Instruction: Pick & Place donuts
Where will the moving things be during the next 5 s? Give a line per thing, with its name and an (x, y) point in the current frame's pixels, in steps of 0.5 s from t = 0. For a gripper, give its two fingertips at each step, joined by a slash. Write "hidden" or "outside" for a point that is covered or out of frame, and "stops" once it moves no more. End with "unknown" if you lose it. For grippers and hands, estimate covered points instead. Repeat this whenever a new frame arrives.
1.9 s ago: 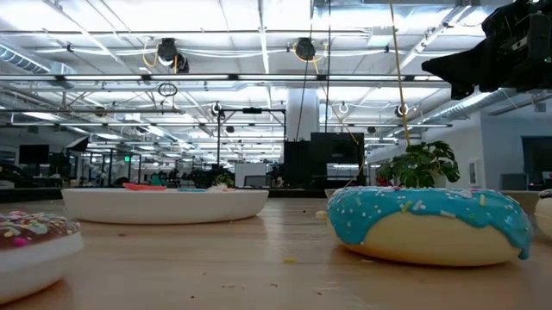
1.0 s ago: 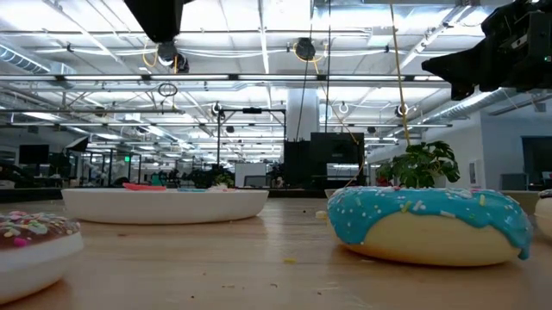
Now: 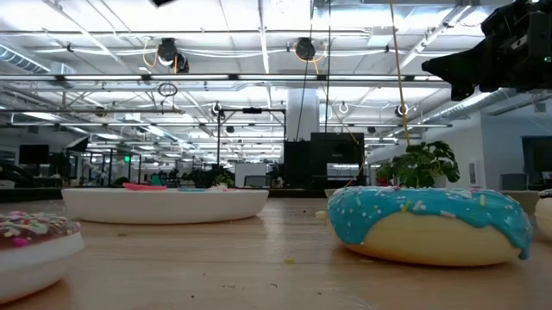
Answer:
white donut with chocolate icing and sprinkles: (10, 257) (10, 257) (10, 256) (9, 256) (9, 256) (11, 254) (31, 227) (67, 165) (100, 101) (133, 36) (150, 53)
robot's left gripper: outside (135, 131)/outside (101, 225)/outside (95, 206)/outside (86, 206)/outside (98, 229)/outside (87, 280)/outside (115, 55)/(107, 51) outside (155, 20)/(154, 18) (180, 81)/(179, 80)

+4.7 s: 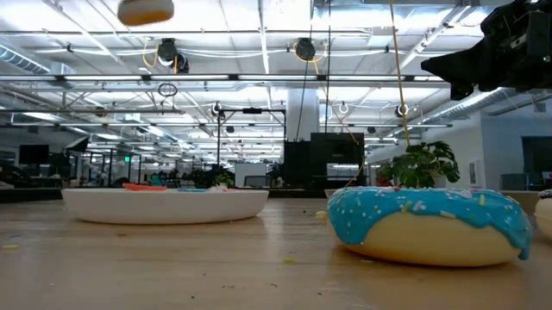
white donut with chocolate icing and sprinkles: (146, 10) (153, 82) (160, 154) (168, 187) (176, 166) (173, 166) (172, 167) (172, 171) (171, 167) (179, 164) (188, 161)
robot's left gripper: (158, 25)/(156, 24) (190, 128)/(189, 127) (166, 206)/(166, 206) (185, 193)/(162, 197) (204, 169)/(180, 171) (190, 170)/(183, 170) (203, 167)/(184, 172) (167, 162)/(168, 174) (166, 157)/(170, 169) (175, 151)/(181, 162) (182, 152)/(189, 162)
robot's right gripper: (429, 68)/(429, 68) (429, 68)/(429, 68) (429, 68)/(429, 68) (429, 68)/(429, 68) (429, 68)/(429, 68) (429, 68)/(429, 68) (433, 69)/(433, 69) (429, 55)/(429, 55) (379, 55)/(379, 55) (325, 77)/(325, 77) (269, 101)/(269, 101)

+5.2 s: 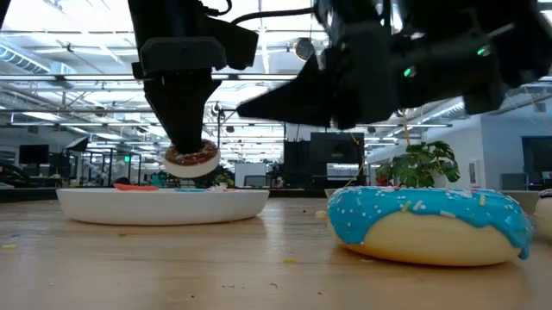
white donut with chocolate icing and sprinkles: (191, 159) (197, 168) (202, 177) (207, 186) (207, 186) (207, 186) (207, 186) (205, 186) (203, 187) (195, 188) (183, 190)
white plate: (163, 207) (163, 207) (163, 207) (163, 207) (163, 207) (163, 207) (162, 207) (157, 207) (153, 208) (150, 208) (147, 208)
robot's left gripper: (184, 153)/(192, 162) (188, 153)/(196, 161) (183, 153)/(189, 163) (187, 142)/(179, 159) (212, 143)/(192, 162) (219, 161)/(201, 171) (215, 175)/(200, 183) (215, 174)/(206, 180) (211, 178)/(210, 178) (186, 170)/(185, 170) (168, 178)/(167, 177)
robot's right gripper: (260, 97)/(260, 97) (229, 109)/(229, 109) (223, 128)/(223, 128) (253, 118)/(253, 118) (337, 15)/(337, 15) (413, 8)/(413, 8) (416, 7)/(416, 7) stops

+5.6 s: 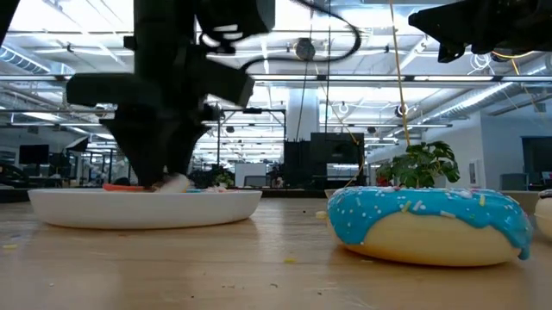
robot's left gripper: (176, 189)/(152, 197) (199, 133)/(174, 133) (193, 10)/(193, 9) (172, 52)/(172, 52) (140, 40)/(140, 40) (140, 89)/(140, 89) (142, 92)/(141, 91) (142, 92)/(141, 91) (143, 87)/(142, 85) (147, 73)/(146, 71) (148, 82)/(146, 80)
robot's right gripper: (416, 5)/(416, 5) (416, 6)/(416, 6) (416, 11)/(416, 11) (416, 10)/(416, 10) (415, 14)/(415, 14) (415, 13)/(415, 13) (415, 14)/(415, 14) (403, 13)/(403, 13) (467, 18)/(467, 18) outside outside

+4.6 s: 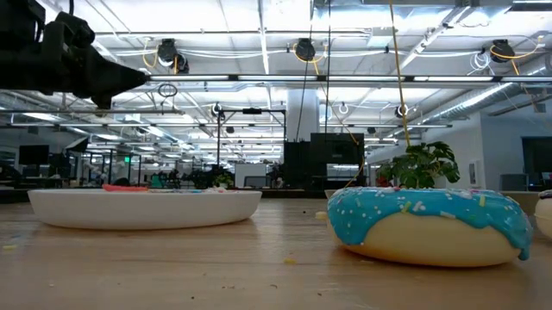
yellow donut with dark icing: (550, 215) (550, 215) (550, 215) (550, 215) (550, 214) (549, 98) (477, 33) (404, 93) (417, 175) (417, 188) (417, 194)
robot's left gripper: (148, 77)/(147, 75) (148, 83)/(146, 81) (148, 84)/(146, 82) (148, 84)/(146, 82) (148, 84)/(146, 82) stops
robot's right gripper: outside outside outside outside outside outside (492, 28)/(490, 29) (394, 84)/(393, 84) (413, 170)/(413, 170) (419, 169)/(410, 168) (412, 86)/(400, 95)

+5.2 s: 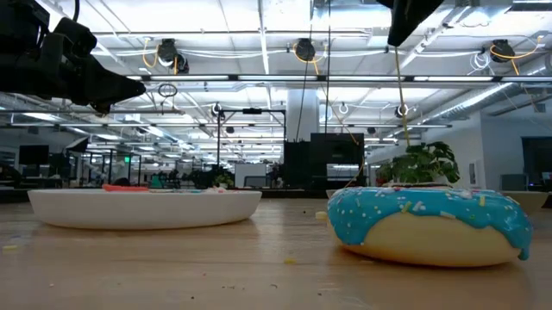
blue frosted donut with sprinkles: (429, 226) (429, 226) (429, 226) (429, 226) (429, 226) (429, 226) (429, 226) (429, 226) (428, 224) (422, 224) (416, 225)
robot's left gripper: (147, 88)/(146, 87) (147, 90)/(146, 88) (148, 93)/(147, 92) (148, 92)/(147, 91) (148, 95)/(146, 93) (148, 95)/(146, 93) (147, 97)/(146, 95) stops
robot's right gripper: (409, 29)/(398, 41) (411, 64)/(407, 66) (401, 56)/(401, 56) (379, 42)/(375, 45) outside/(430, 23) outside outside (403, 118)/(376, 128) (403, 148)/(373, 154) (403, 198)/(374, 196) (384, 167)/(356, 167)

